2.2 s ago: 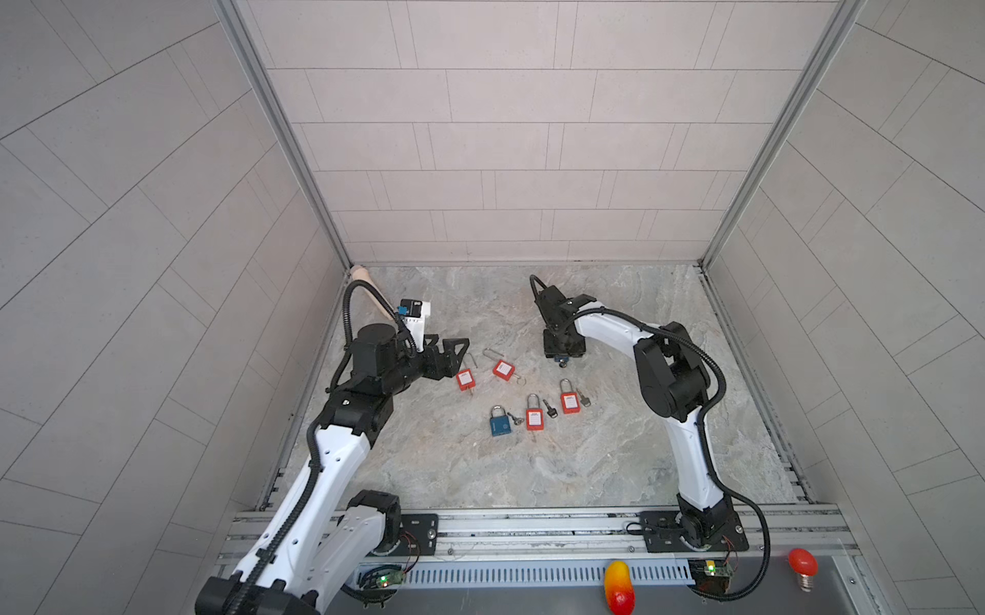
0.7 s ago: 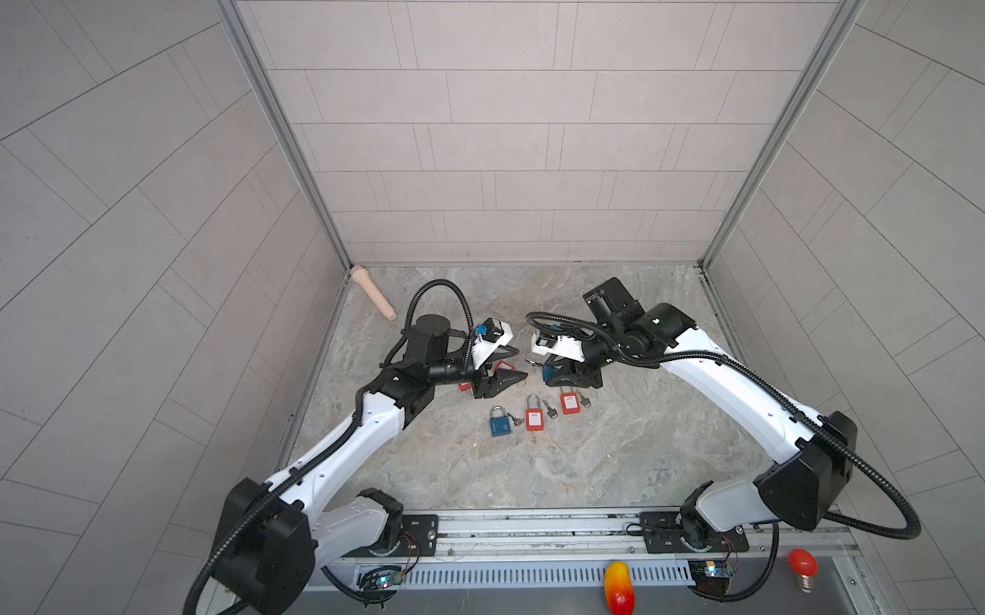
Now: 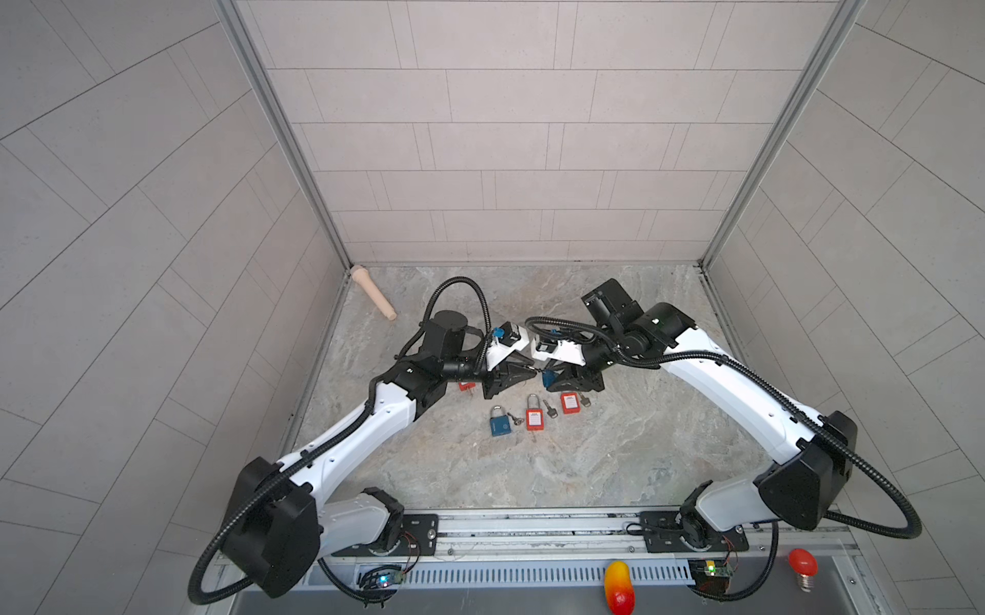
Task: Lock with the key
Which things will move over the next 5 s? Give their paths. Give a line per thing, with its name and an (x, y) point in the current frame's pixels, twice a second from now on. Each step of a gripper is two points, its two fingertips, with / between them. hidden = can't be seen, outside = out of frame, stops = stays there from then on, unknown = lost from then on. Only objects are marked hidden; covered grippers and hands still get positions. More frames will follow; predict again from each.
blue padlock: (548, 375) (552, 369) (561, 365) (563, 366) (566, 372) (566, 375) stops
left gripper: (536, 363)/(537, 374) (543, 367)/(543, 372) (551, 362)/(551, 367) (555, 363)/(555, 367) (546, 351)/(549, 371) (550, 368)/(552, 379) (554, 372)/(554, 377) stops
right gripper: (548, 371)/(546, 387) (554, 361)/(549, 386) (568, 356)/(563, 382) (567, 360)/(562, 379) (569, 367)/(566, 384) (570, 370)/(567, 387) stops

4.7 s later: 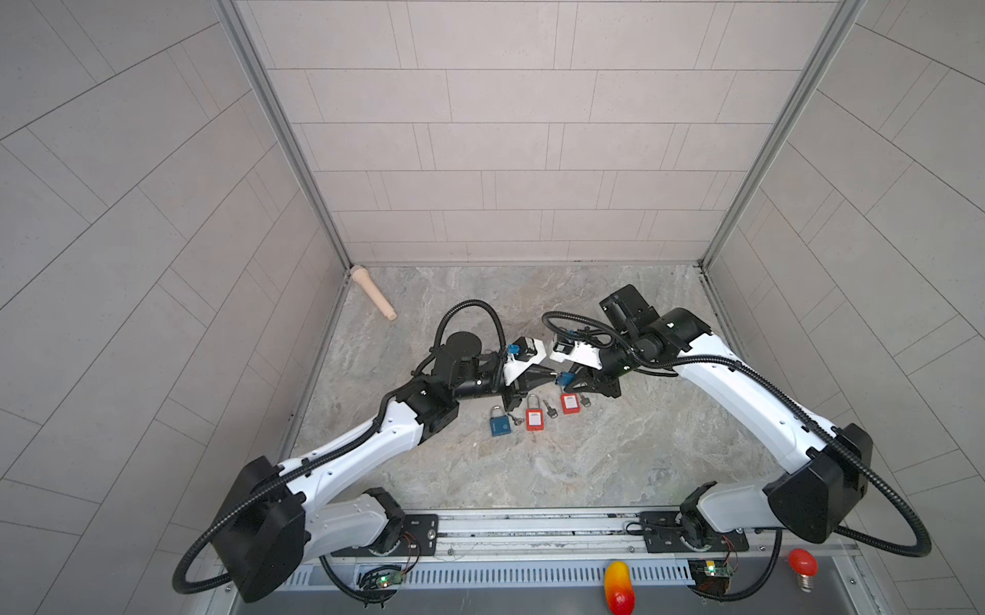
blue padlock: (563, 378) (563, 381) (565, 383) (564, 384) (563, 386) (563, 386) (560, 380) (558, 373) (558, 354) (552, 354) (552, 369)
left gripper: (556, 372)/(556, 378) (554, 376)/(554, 381) (556, 378)/(556, 383) (555, 379)/(555, 384) (554, 380)/(554, 384) (554, 378)/(554, 383) (551, 373)/(551, 377) (549, 366)/(549, 371) (550, 347)/(549, 352) (548, 345)/(544, 350) (552, 358)/(546, 361)
right gripper: (568, 375)/(563, 389) (576, 376)/(575, 390) (577, 378)/(574, 391) (578, 380)/(576, 392) (579, 381)/(577, 394) (579, 383)/(574, 394) (577, 381)/(573, 388) (578, 377)/(576, 383) (589, 373)/(587, 379) (594, 361)/(601, 374) (582, 369)/(589, 384)

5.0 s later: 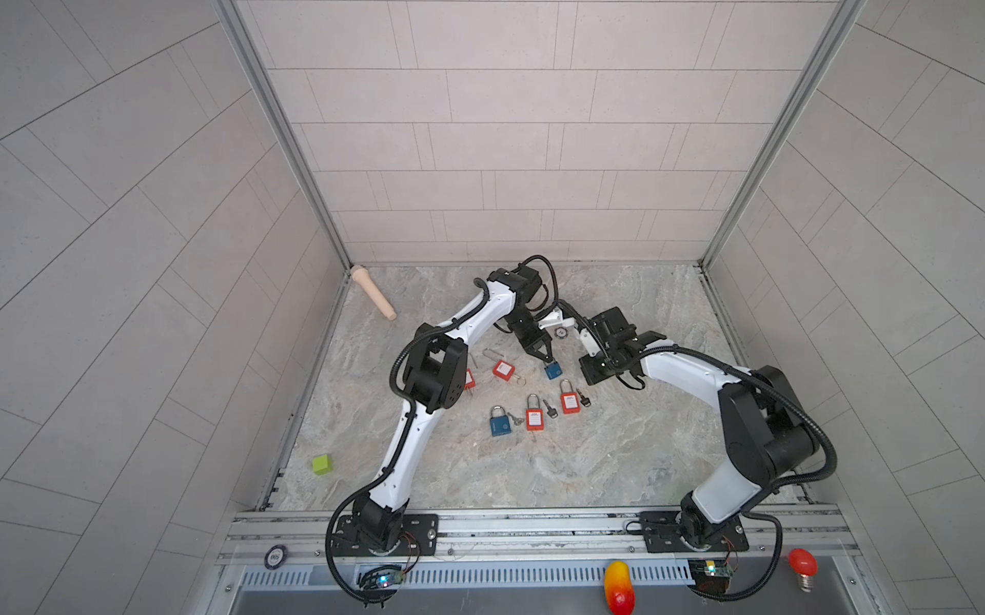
blue padlock: (552, 369) (550, 371) (550, 372) (551, 372) (551, 373) (552, 374) (556, 375) (569, 375) stops
left gripper: (552, 358)/(546, 361) (552, 361)/(546, 363) (558, 358)/(549, 359) (556, 334)/(543, 337) (533, 317)/(517, 329) (507, 334)/(487, 353) (497, 349)/(476, 370) (492, 356)/(470, 378) (482, 353)/(463, 377) (467, 343)/(453, 374) (466, 342)/(452, 374)
right gripper: (582, 369)/(589, 384) (576, 365)/(583, 379) (575, 360)/(582, 373) (569, 357)/(577, 370) (549, 363)/(559, 375) (536, 374)/(547, 381) (541, 375)/(552, 381) (553, 375)/(566, 382) (538, 371)/(554, 381) (503, 367)/(521, 382) (496, 371)/(513, 384)

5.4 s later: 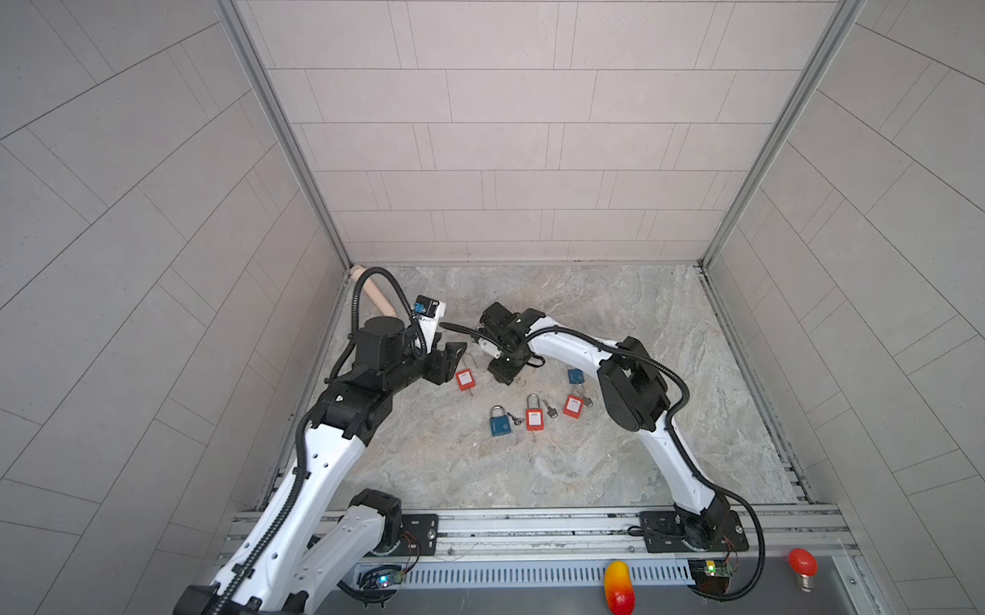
red padlock: hidden hidden (523, 357) (530, 363) (540, 374) (543, 376) (540, 372) (541, 375) (545, 374) (552, 369) (554, 377)
left gripper: (466, 343)/(453, 374) (466, 337)/(453, 369) (476, 335)/(484, 359) (493, 343)/(505, 363) (513, 359)/(517, 375) (519, 369)/(519, 374) (518, 363)/(522, 377) (517, 367)/(518, 373) (522, 369)/(522, 373) (529, 367)/(529, 372) (533, 372)/(533, 376)
right gripper: (493, 374)/(508, 384) (497, 372)/(511, 381) (522, 358)/(524, 373) (539, 359)/(535, 376) (548, 369)/(545, 388) (549, 370)/(546, 389) (547, 368)/(544, 387) (549, 370)/(545, 389) (551, 367)/(546, 390) (562, 361)/(559, 387) (562, 370)/(557, 391)

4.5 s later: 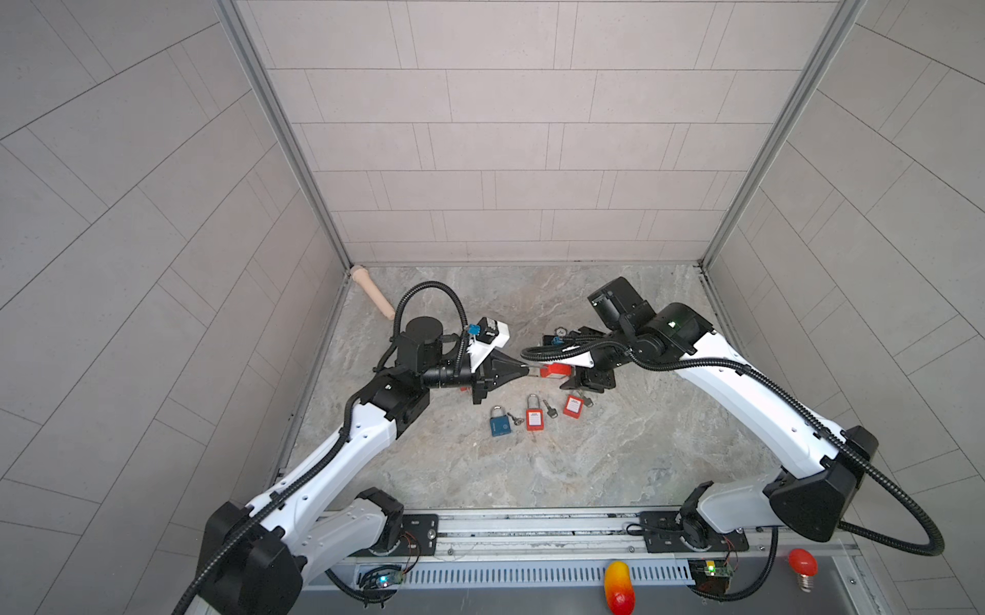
right gripper: (562, 361)/(559, 387) (562, 370)/(557, 391) (562, 375)/(555, 393) (563, 372)/(557, 390) (579, 359)/(573, 379) (591, 351)/(587, 372) (584, 360)/(582, 377) (583, 366)/(581, 378) (587, 369)/(583, 378) stops

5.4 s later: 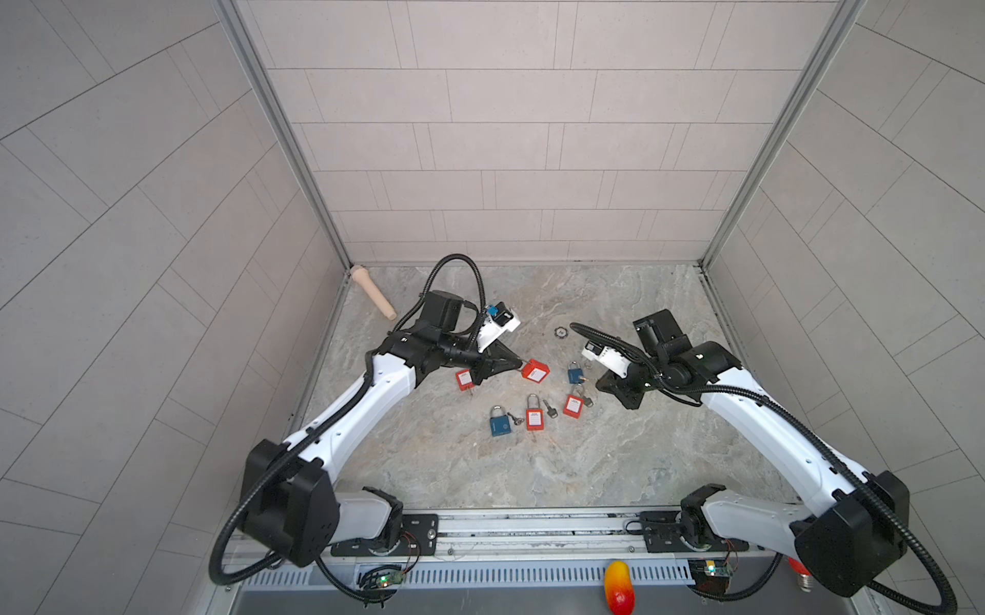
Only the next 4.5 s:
left gripper: (523, 361)/(522, 366) (523, 364)/(518, 368) (522, 373)/(517, 376) (522, 363)/(516, 367) (496, 333)/(486, 344) (472, 314)/(460, 332) (464, 340)/(453, 360) (466, 360)/(458, 374) (471, 366)/(465, 378) (479, 369)/(472, 381)
right gripper: (597, 380)/(596, 386) (566, 390)/(574, 402) (549, 389)/(559, 404) (537, 389)/(548, 404) (531, 392)/(542, 404) (526, 393)/(537, 404) (526, 387)/(538, 399) (526, 371)/(542, 386) (532, 378)/(549, 392) (539, 374)/(557, 387)

